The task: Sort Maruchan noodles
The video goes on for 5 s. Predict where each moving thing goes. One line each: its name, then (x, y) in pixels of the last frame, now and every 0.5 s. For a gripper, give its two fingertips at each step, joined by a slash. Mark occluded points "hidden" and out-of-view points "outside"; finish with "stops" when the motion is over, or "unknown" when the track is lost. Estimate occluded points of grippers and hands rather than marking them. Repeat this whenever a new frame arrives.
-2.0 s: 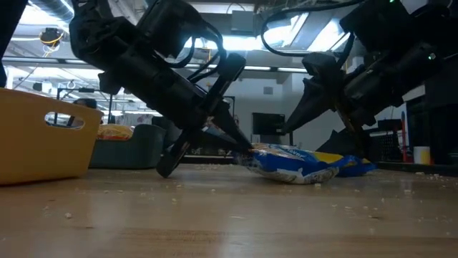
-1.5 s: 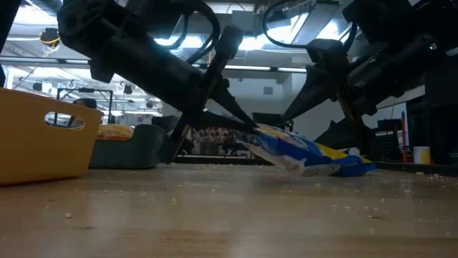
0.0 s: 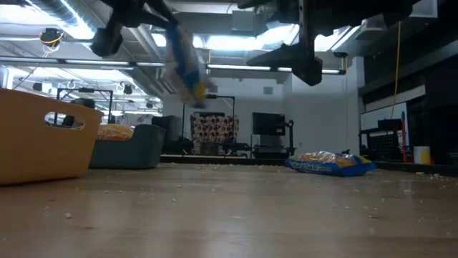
blue Maruchan ramen packet: (185, 65) (143, 48) (83, 57) (36, 63) (12, 68) (2, 82) (22, 90) (41, 106) (31, 102) (30, 107) (31, 111)
yellow plastic basket: (43, 137) (43, 137) (43, 137) (43, 137) (42, 137) (40, 136) (40, 136) (36, 136) (31, 136) stops
robot's left gripper: (186, 30)/(186, 30) (144, 17)/(144, 17) outside (9, 21)/(9, 21) outside outside outside (30, 89)/(21, 86) outside (13, 79)/(1, 73) (106, 30)/(101, 21)
robot's right gripper: (237, 0)/(246, 54) (245, 23)/(256, 72) (246, 32)/(258, 78) (246, 37)/(259, 81) (248, 48)/(263, 88) (248, 51)/(263, 89) (248, 52)/(263, 89) (249, 52)/(263, 89) (250, 53)/(264, 90) (259, 72)/(273, 103) (295, 134)/(313, 136)

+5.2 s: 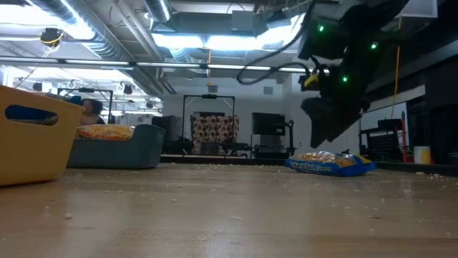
blue Maruchan ramen packet: (331, 164) (333, 164) (309, 165) (298, 164) (291, 164) (285, 164) (282, 164) (282, 164) (280, 164) (276, 164) (273, 160)
robot's left gripper: outside outside outside outside (235, 26)/(241, 16) (238, 69)/(244, 61) (241, 101)/(247, 95) (242, 109)/(250, 101) (247, 145)/(263, 133) (246, 165)/(264, 148) (255, 173)/(274, 150)
robot's right gripper: (311, 143)/(327, 138) (322, 155)/(335, 153) (281, 128)/(293, 143) (288, 114)/(302, 127) (306, 147)/(322, 163) (287, 126)/(300, 150) (292, 126)/(307, 146) (297, 124)/(312, 145) (296, 155)/(313, 172) (298, 164)/(312, 175) (294, 169)/(307, 178)

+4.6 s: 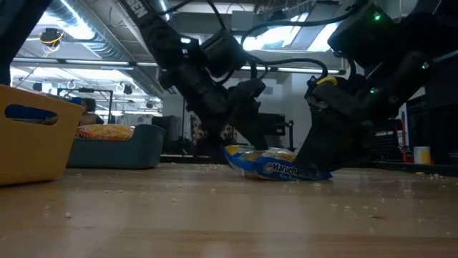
blue Maruchan ramen packet: (31, 111) (31, 111) (31, 111) (31, 111) (31, 111) (31, 111) (31, 111) (31, 111) (31, 111) (33, 112) (41, 115)
blue Maruchan ramen packet: (276, 164) (273, 159) (274, 154) (278, 137) (267, 57) (146, 3) (26, 10) (16, 23) (20, 36) (19, 63) (31, 70)
robot's left gripper: (246, 171)/(265, 153) (257, 172)/(274, 149) (266, 161)/(277, 143) (267, 140)/(275, 117) (249, 67)/(253, 39) outside outside outside outside outside outside
robot's right gripper: (295, 167)/(310, 177) (292, 168)/(306, 177) (297, 167)/(307, 176) (341, 161)/(338, 179) (403, 162)/(377, 183) (437, 156)/(401, 178) (417, 152)/(393, 174) (410, 149)/(393, 175) (396, 146)/(384, 170) (391, 146)/(381, 169) (394, 152)/(383, 172)

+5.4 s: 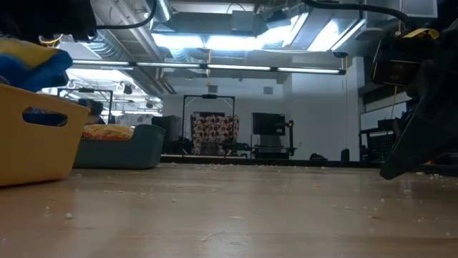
blue Maruchan ramen packet: (19, 70) (25, 78) (32, 87) (29, 85) stops
robot's left gripper: outside (7, 81)/outside (43, 110)/(33, 93) (34, 87)/(22, 64) (105, 28)/(96, 8) outside outside (111, 18)/outside (119, 39)/(107, 22) (120, 45)/(109, 30) (120, 48)/(109, 34)
robot's right gripper: (394, 152)/(383, 172) (393, 151)/(383, 171) (393, 150)/(383, 171) (384, 139)/(374, 163) (369, 49)/(342, 104) outside outside outside/(361, 12) (387, 3)/(356, 38) (386, 37)/(356, 67) (375, 61)/(352, 83)

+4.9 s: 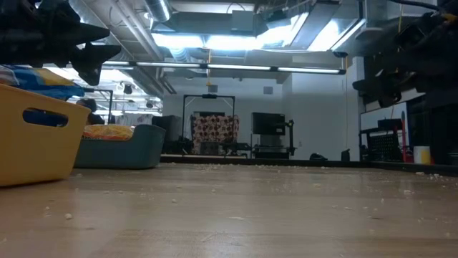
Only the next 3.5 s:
robot's right gripper: (380, 60)/(355, 83) outside/(353, 29) outside/(364, 26) (373, 50)/(354, 70) stops

